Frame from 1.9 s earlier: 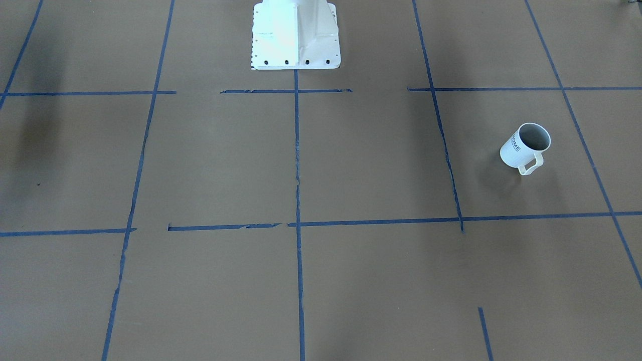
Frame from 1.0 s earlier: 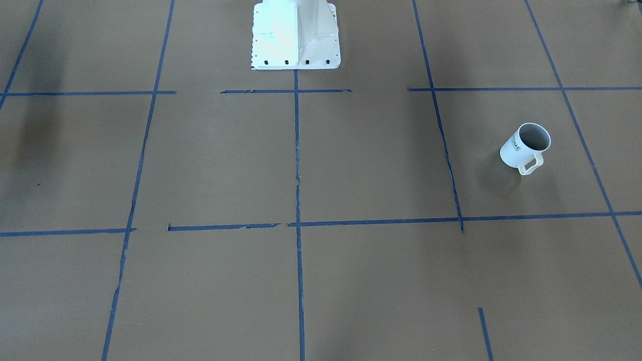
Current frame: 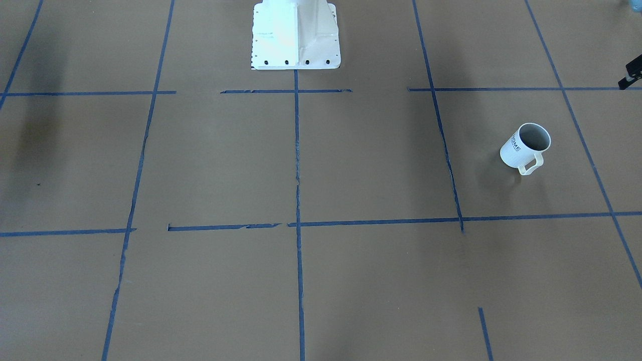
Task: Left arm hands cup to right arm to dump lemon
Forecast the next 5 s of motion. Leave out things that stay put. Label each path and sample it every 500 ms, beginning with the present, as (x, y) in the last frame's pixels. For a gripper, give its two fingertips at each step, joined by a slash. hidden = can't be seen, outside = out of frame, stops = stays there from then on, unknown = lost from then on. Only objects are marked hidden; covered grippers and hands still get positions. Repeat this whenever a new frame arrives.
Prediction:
white mug: (525, 148) (525, 148) (525, 148) (525, 148) (525, 148) (514, 144) (470, 144) (398, 137) (367, 130) (344, 124) (322, 118)
robot's left gripper: (628, 100)/(594, 98) (584, 123)/(551, 124) (569, 137)/(537, 138) (559, 141)/(531, 141) (544, 142)/(531, 142) (530, 138)/(528, 138) (491, 138)/(489, 138) (411, 128)/(409, 128) (384, 137)/(382, 137) (356, 125)/(355, 126) (333, 108)/(331, 109)
robot's right gripper: outside outside outside outside outside outside (7, 156)/outside (121, 148)/(70, 171) (227, 112)/(182, 131) (281, 93)/(239, 109) (289, 93)/(247, 107)

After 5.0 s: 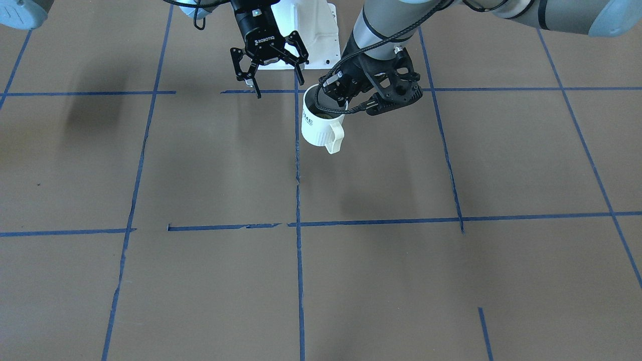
white mug: (323, 118) (314, 110) (305, 102) (297, 95) (294, 90) (292, 85) (291, 82) (268, 84) (209, 90) (150, 97) (104, 97)
robot's left gripper: (334, 109)/(332, 110) (319, 98)/(318, 99) (309, 91)/(308, 92) (303, 85)/(301, 86) (300, 78)/(298, 78) (299, 74)/(297, 75) (310, 63)/(285, 66) (340, 49)/(296, 52) (362, 56)/(320, 61) (377, 66)/(336, 73) (381, 71)/(342, 80)
robot's right gripper: (289, 93)/(247, 107) (294, 94)/(252, 106) (299, 92)/(258, 104) (299, 92)/(259, 104) (299, 93)/(259, 104) (297, 95)/(262, 105) (296, 95)/(261, 105) (288, 95)/(251, 104) (226, 106)/(186, 117) (153, 115)/(113, 128) (93, 113)/(53, 128)

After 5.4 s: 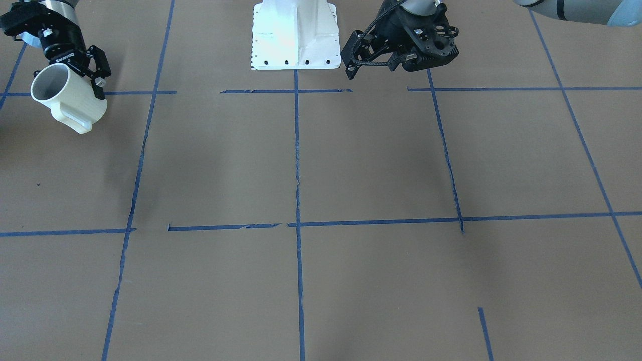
robot's right gripper: (46, 116)/(9, 133) outside outside outside outside outside outside outside outside outside outside

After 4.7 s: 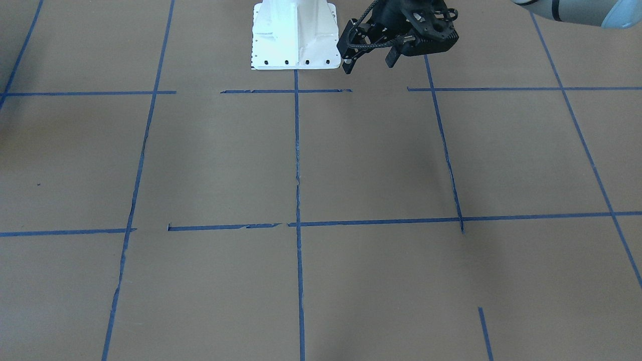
white mug: hidden hidden (26, 217) (133, 196) (240, 174) (271, 162) (278, 158) (282, 156) (284, 154) (282, 153) (290, 151)
robot's left gripper: (381, 70)/(340, 76) (380, 70)/(340, 76) (377, 80)/(334, 87) (351, 109)/(306, 116) (318, 140)/(268, 150) (306, 149)/(257, 164) (317, 142)/(272, 159) (314, 143)/(275, 157) (309, 145)/(278, 156) (294, 149)/(290, 151) (292, 144)/(289, 145)
robot's right gripper: outside outside outside (180, 228)/(139, 239) (262, 195)/(220, 206) (285, 176)/(245, 186) (286, 175)/(246, 184) (293, 171)/(252, 181) (297, 170)/(256, 179) (298, 169)/(257, 179) (296, 169)/(250, 179)

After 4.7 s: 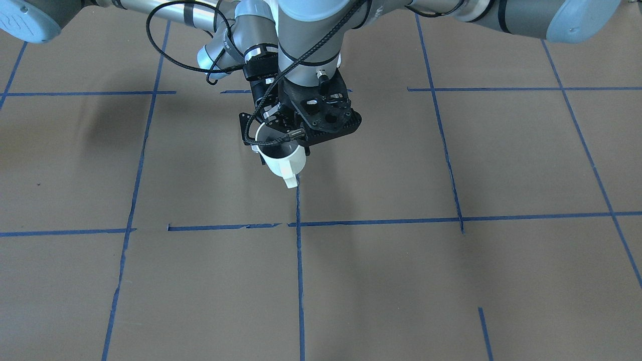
white mug: (282, 152) (294, 150) (307, 148) (351, 144) (416, 140) (470, 138) (523, 136) (530, 141) (533, 145) (529, 143) (522, 139)
robot's left gripper: (293, 146)/(289, 147) (292, 143)/(289, 144) (302, 140)/(299, 140) (384, 134)/(382, 134) (485, 143)/(483, 143) (536, 143)/(535, 143) (547, 128)/(545, 128) (551, 128)/(550, 128) (552, 141)/(550, 141) (543, 135)/(542, 135) (535, 131)/(534, 131)
robot's right gripper: (297, 169)/(254, 179) (294, 169)/(249, 180) (286, 173)/(242, 182) (282, 181)/(237, 191) (258, 203)/(212, 216) (182, 241)/(133, 257) (84, 228)/(25, 241) outside outside outside outside

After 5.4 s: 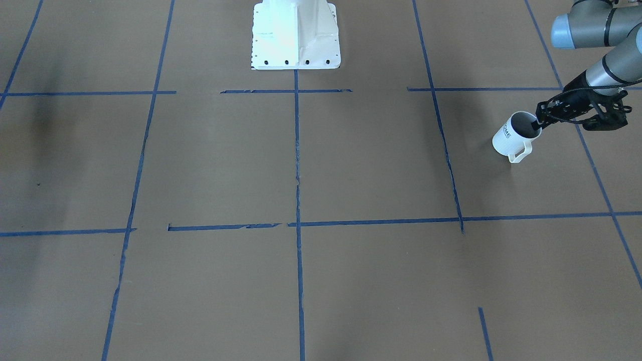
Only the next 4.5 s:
robot's left gripper: (531, 130)/(528, 130) (550, 128)/(528, 129) (586, 124)/(556, 122) outside/(621, 112) outside outside outside outside outside outside

